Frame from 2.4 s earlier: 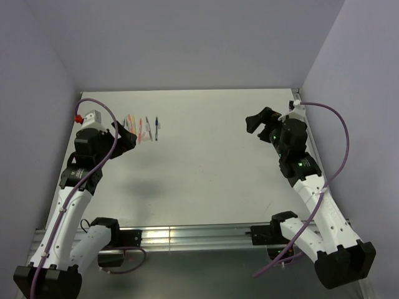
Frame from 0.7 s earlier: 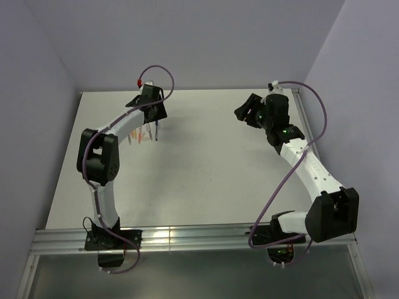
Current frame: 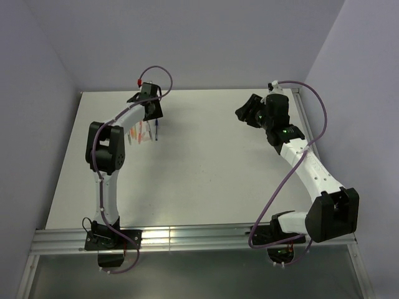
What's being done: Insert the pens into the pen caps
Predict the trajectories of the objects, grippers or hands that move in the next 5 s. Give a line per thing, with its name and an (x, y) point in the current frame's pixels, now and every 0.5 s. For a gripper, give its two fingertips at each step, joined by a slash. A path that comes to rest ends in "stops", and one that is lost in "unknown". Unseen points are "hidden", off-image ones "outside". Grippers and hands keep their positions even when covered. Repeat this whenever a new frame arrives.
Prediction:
blue pen: (156, 128) (156, 128) (156, 128) (156, 128) (156, 128) (156, 128) (156, 128) (155, 128) (155, 128) (156, 126) (162, 121)
robot's right gripper: (237, 112)/(245, 115) (236, 112)/(244, 115) (236, 112)/(244, 115) (236, 111)/(244, 114) (237, 110)/(244, 113) (237, 110)/(244, 113) (237, 110)/(244, 113) (236, 111)/(243, 113) (236, 111)/(242, 113) (236, 111)/(242, 113) (228, 112)/(234, 114)

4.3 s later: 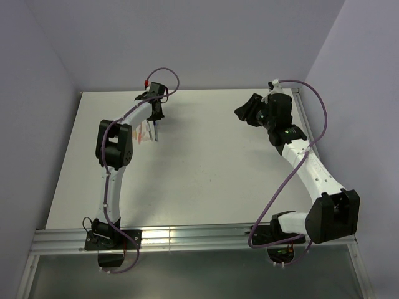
blue pen: (155, 128) (160, 122) (167, 118) (180, 118) (190, 119) (195, 120) (196, 121) (197, 122) (198, 123) (200, 123) (203, 123)
robot's left gripper: (153, 120)/(155, 120) (152, 120)/(154, 120) (163, 104)/(165, 103) (180, 107)/(182, 106) (188, 106)/(190, 106) (193, 107)/(195, 106) (195, 107)/(197, 107) (194, 108)/(195, 107) (188, 109)/(198, 105) (142, 103)/(151, 96) (116, 122)/(123, 117)
robot's right gripper: (236, 111)/(242, 113) (233, 111)/(240, 113) (209, 119)/(215, 120) (192, 124)/(197, 124) (188, 125)/(193, 126) (188, 124)/(191, 125) (189, 123)/(190, 124) (190, 124)/(191, 124) (192, 126)/(192, 126) (195, 126)/(196, 126) (198, 126)/(199, 126)

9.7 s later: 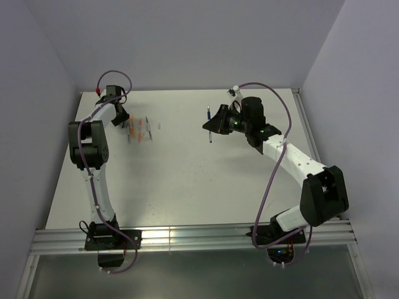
blue pen: (209, 125) (209, 125) (209, 125) (210, 125) (213, 124) (217, 123) (222, 122) (225, 121) stops
blue pen cap: (123, 124) (123, 125) (123, 125) (126, 126) (153, 127) (168, 135) (178, 146) (185, 153) (185, 153) hidden hidden
robot's left gripper: (118, 124)/(124, 121) (118, 125)/(124, 121) (119, 125)/(122, 123) (119, 128)/(121, 127) (142, 120)/(144, 120) (172, 138)/(174, 139) (185, 150)/(187, 151) (180, 148)/(189, 152) (186, 146)/(190, 147) (194, 158)/(194, 158) (190, 158)/(190, 158)
robot's right gripper: (204, 126)/(205, 126) (204, 126)/(205, 126) (204, 126)/(205, 126) (204, 126)/(205, 126) (205, 126)/(206, 126) (215, 123)/(216, 123) (219, 123)/(220, 123) (219, 123)/(220, 123) stops

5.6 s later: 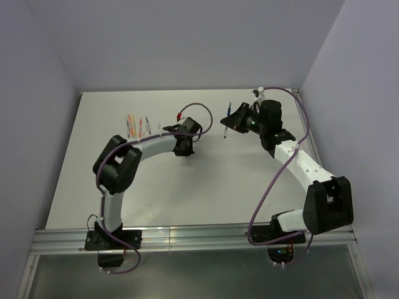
robot's left gripper: (185, 154)/(185, 154) (181, 153)/(181, 153) (178, 153)/(178, 153) (174, 150)/(174, 150) (174, 148)/(174, 148) (169, 144)/(174, 143) (176, 144)/(183, 144) (174, 146)/(181, 146) (174, 148)/(181, 148) (179, 147)/(179, 147) (182, 147)/(182, 147)
robot's right gripper: (222, 121)/(222, 121) (222, 121)/(223, 121) (222, 122)/(223, 122) (222, 122)/(223, 122) (222, 122)/(223, 122) (222, 122)/(223, 122) (222, 121)/(223, 122) (223, 120)/(224, 121) (224, 120)/(224, 121) (223, 121)/(224, 121) (215, 126)/(216, 126)

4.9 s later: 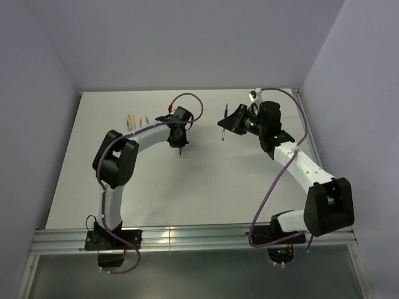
blue pen: (224, 122) (213, 143) (202, 164) (196, 171) stops
blue pen cap: (180, 150) (183, 151) (185, 151) (186, 153) (188, 152) (189, 152) stops
robot's left gripper: (181, 146)/(181, 146) (184, 148)/(184, 147) (186, 147)/(186, 147) (186, 148)/(186, 148) (187, 147)/(188, 147) (189, 148)/(189, 148) stops
robot's right gripper: (218, 123)/(219, 124) (204, 156)/(204, 156) (194, 177)/(195, 177) (190, 173)/(191, 173) stops

